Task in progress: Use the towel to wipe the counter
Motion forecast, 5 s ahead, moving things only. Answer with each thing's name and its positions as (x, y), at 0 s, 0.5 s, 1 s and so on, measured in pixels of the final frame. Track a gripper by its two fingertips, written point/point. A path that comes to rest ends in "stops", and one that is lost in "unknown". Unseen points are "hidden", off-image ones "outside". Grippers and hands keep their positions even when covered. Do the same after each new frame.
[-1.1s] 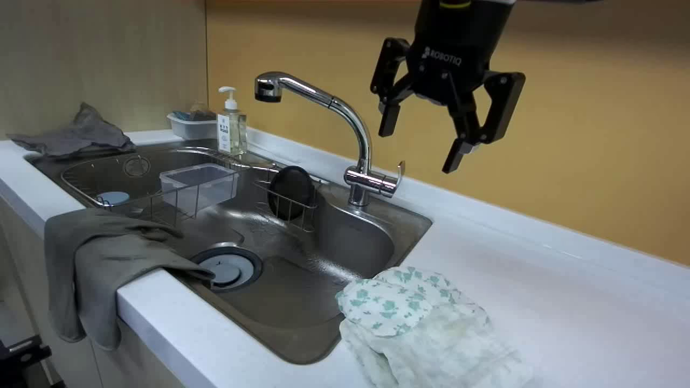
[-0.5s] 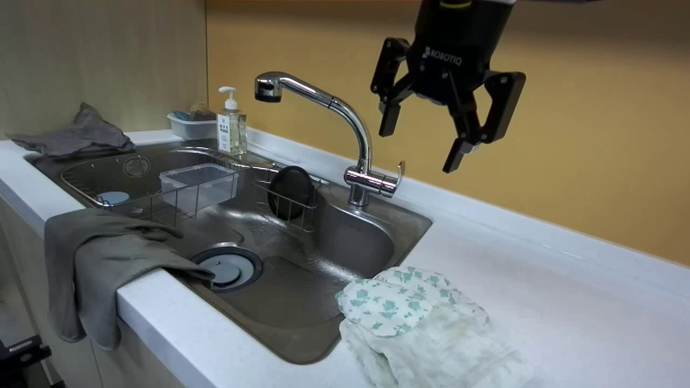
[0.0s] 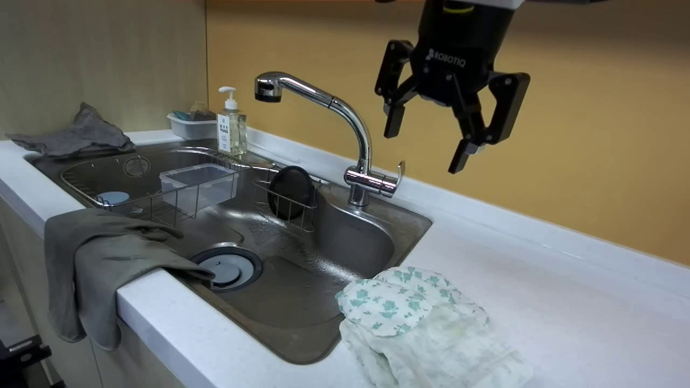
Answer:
white towel with green floral print: (429, 334) (429, 334) (429, 334) (428, 335) (430, 332) (434, 323) (437, 328) (440, 333) (399, 351) (363, 352) (374, 311)
gripper: (454, 170)/(394, 139) (491, 226)/(428, 194) (489, 300)/(425, 261) (438, 324)/(404, 297) (413, 317)/(408, 312) (417, 297)/(416, 296) (410, 257)/(409, 256) (440, 286)/(439, 285) (393, 350)/(392, 348) (365, 351)/(364, 349) (361, 280)/(360, 279)

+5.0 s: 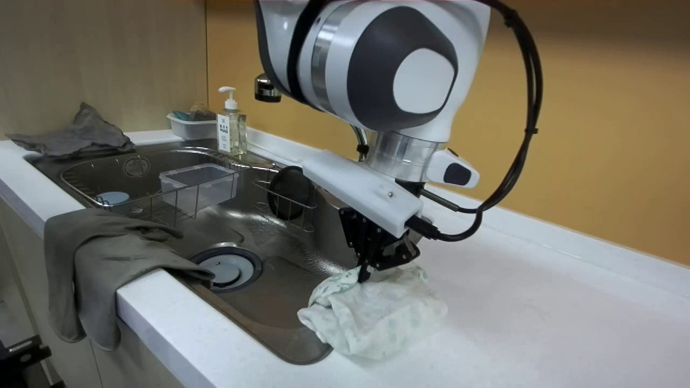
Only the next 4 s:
white towel with green floral print: (374, 311) (396, 297) (422, 312) (384, 356) (332, 371) (372, 344) (410, 302) (426, 293) (420, 291)
gripper: (361, 280)/(360, 279) (394, 250)/(392, 249) (445, 296)/(443, 295) (422, 371)/(419, 370) outside (388, 323)/(386, 322) (418, 263)/(416, 263) (451, 254)/(437, 245) (457, 216)/(408, 191)

